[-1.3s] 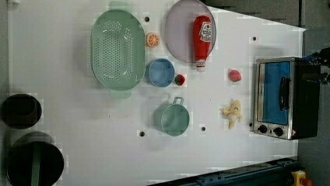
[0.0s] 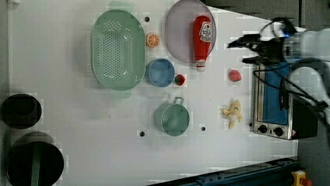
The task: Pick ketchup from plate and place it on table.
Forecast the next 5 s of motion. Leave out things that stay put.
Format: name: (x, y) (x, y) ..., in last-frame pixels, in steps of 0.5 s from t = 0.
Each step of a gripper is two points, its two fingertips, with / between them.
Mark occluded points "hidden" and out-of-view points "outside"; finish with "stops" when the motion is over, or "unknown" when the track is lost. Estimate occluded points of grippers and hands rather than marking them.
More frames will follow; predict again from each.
red plush ketchup bottle: (202, 40) (202, 40) (202, 40) (202, 37) (202, 33) (209, 38) (240, 38) (266, 47) (252, 74) (228, 95) (217, 98)
black robot gripper: (227, 46)/(242, 61) (204, 48)/(219, 56) (199, 45)/(214, 50) (195, 42)/(206, 46) (191, 40)/(199, 42) (198, 43)/(205, 44) (227, 42)/(234, 44) (252, 52)/(259, 54) (239, 78)/(246, 79) (219, 95)/(227, 96) (218, 89)/(233, 96)

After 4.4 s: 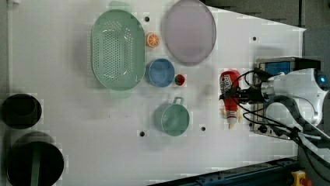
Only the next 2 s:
red plush ketchup bottle: (230, 95) (219, 98) (216, 99) stops
black robot gripper: (219, 97)/(226, 96) (218, 90)/(232, 96) (240, 86)/(256, 97) (271, 82)/(287, 98) (303, 78)/(318, 99)

